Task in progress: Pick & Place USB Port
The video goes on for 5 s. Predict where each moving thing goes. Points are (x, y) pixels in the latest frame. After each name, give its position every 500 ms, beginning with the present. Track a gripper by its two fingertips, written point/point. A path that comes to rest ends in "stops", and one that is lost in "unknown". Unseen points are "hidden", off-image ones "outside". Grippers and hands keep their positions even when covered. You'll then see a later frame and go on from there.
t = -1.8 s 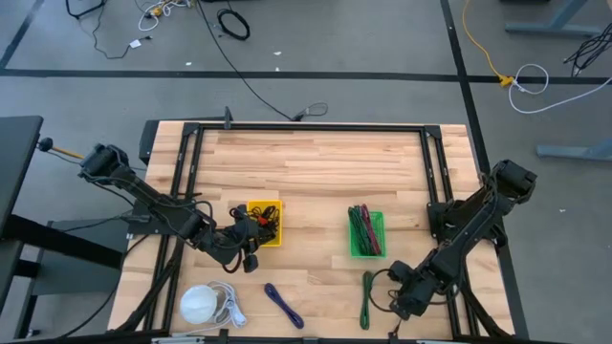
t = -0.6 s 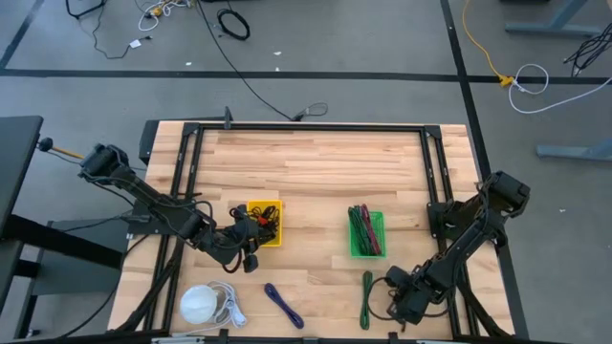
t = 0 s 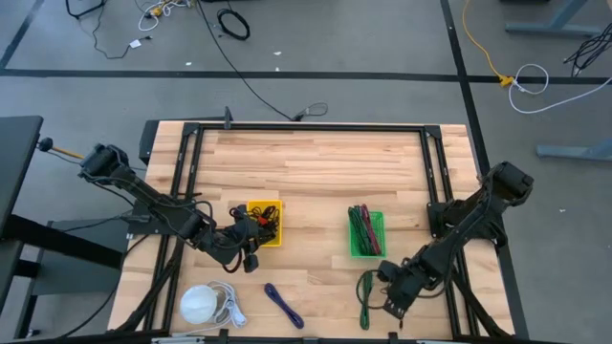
black USB cable: (392, 302) (349, 275) (320, 251) (307, 250) (303, 254) (301, 250) (300, 246) (299, 247) (297, 242) (289, 219) (268, 218)
robot's left gripper: (272, 233)/(274, 238) (274, 233)/(276, 238) (287, 243)/(287, 250) (291, 239)/(291, 246) (298, 240)/(297, 247) (298, 242)/(297, 249) (301, 230)/(299, 247) (301, 233)/(300, 242) (301, 234)/(300, 236) (291, 211)/(292, 213) (259, 213)/(260, 214)
robot's right gripper: (393, 299)/(394, 298) (348, 275)/(348, 275) (316, 238)/(316, 237) (298, 241)/(298, 240) (296, 244)/(296, 244) (291, 244)/(290, 243) (291, 236)/(291, 235) (287, 243)/(287, 242) (289, 242)/(288, 236) (316, 238)/(316, 226) (336, 237)/(338, 228)

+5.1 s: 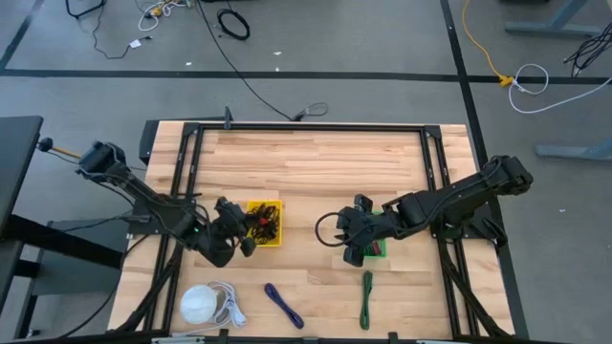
robot's left gripper: (260, 215)/(261, 217) (265, 229)/(266, 230) (263, 222)/(264, 223) (262, 220)/(265, 224) (261, 222)/(265, 228) (259, 226)/(262, 233) (273, 283)/(270, 292) (283, 304)/(280, 312) (282, 298)/(279, 306) stops

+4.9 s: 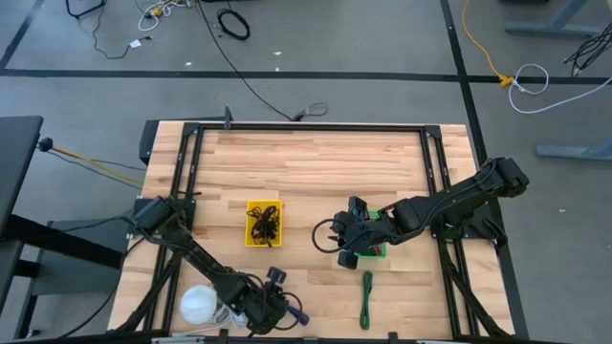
blue cable bundle: (288, 306) (278, 280) (269, 254) (264, 237) (267, 234) (282, 234) (297, 227) (304, 220) (329, 209) (361, 207) (367, 219)
robot's left gripper: (282, 296)/(279, 304) (287, 288)/(287, 289) (278, 272)/(278, 273) (256, 230)/(257, 231) (260, 221)/(261, 222) (280, 236)/(280, 237) (300, 227)/(301, 228) (302, 218)/(303, 221) (294, 213)/(295, 215) (271, 206)/(272, 208) (265, 206)/(267, 208)
robot's right gripper: (329, 237)/(331, 229) (329, 237)/(331, 229) (325, 243)/(327, 235) (306, 245)/(307, 236) (295, 249)/(295, 239) (291, 238)/(292, 229) (294, 227)/(296, 218) (301, 214)/(301, 213) (312, 203)/(313, 201) (343, 204)/(344, 203) (360, 225)/(360, 224)

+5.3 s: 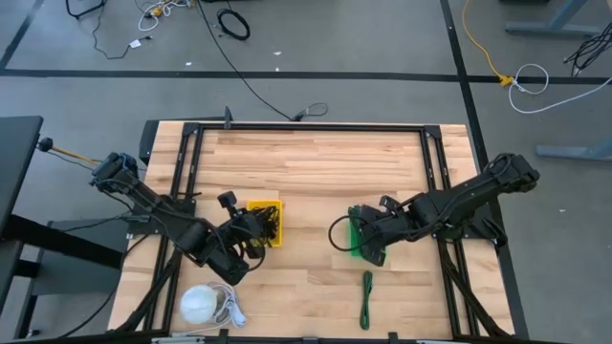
robot's right gripper: (364, 234)/(365, 232) (371, 240)/(371, 239) (366, 241)/(367, 239) (365, 237)/(367, 233) (363, 232)/(367, 221) (367, 240)/(371, 230) (372, 292)/(375, 282) (374, 308)/(379, 300) (369, 312)/(374, 304) (364, 310)/(368, 301) (357, 309)/(362, 301)

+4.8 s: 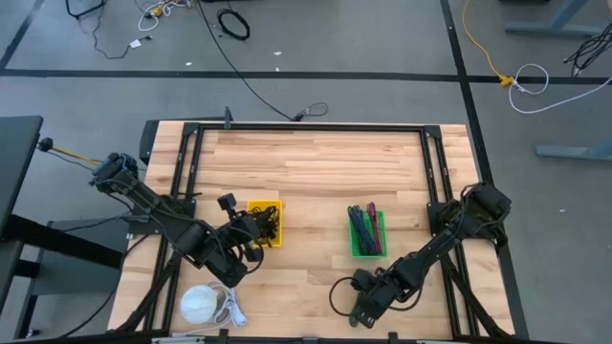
green cable bundle: (361, 299) (357, 296) (354, 292) (355, 290) (368, 283) (374, 263) (372, 251) (370, 238) (368, 228) stops
robot's right gripper: (360, 309)/(365, 301) (354, 305)/(359, 297) (353, 300)/(359, 293) (363, 297)/(363, 296) (376, 290)/(376, 290) (373, 262)/(373, 262) (376, 236)/(376, 236) (374, 230)/(374, 230) (372, 231)/(373, 229) (370, 228)/(373, 225) (349, 213)/(352, 208)

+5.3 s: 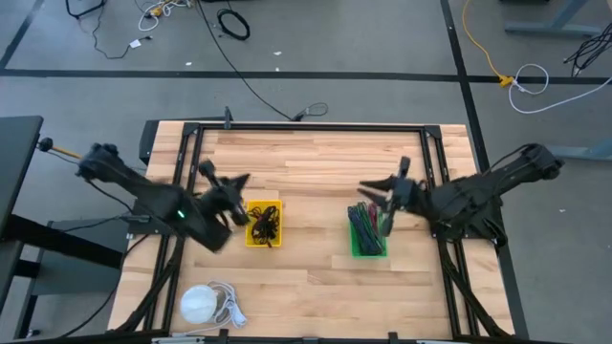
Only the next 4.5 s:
robot's left gripper: (250, 175)/(251, 177) (220, 175)/(221, 176) (230, 206)/(230, 206) (234, 225)/(234, 226) (234, 230)/(234, 231) (234, 230)/(234, 231) (238, 203)/(238, 204) (230, 166)/(230, 166) (222, 153)/(223, 153) (216, 146)/(217, 146)
robot's right gripper: (354, 194)/(356, 189) (384, 192)/(385, 187) (384, 206)/(384, 201) (380, 216)/(380, 212) (379, 217)/(379, 213) (379, 217)/(379, 213) (391, 193)/(390, 189) (403, 162)/(404, 160) (405, 154)/(406, 152) (404, 155)/(405, 153)

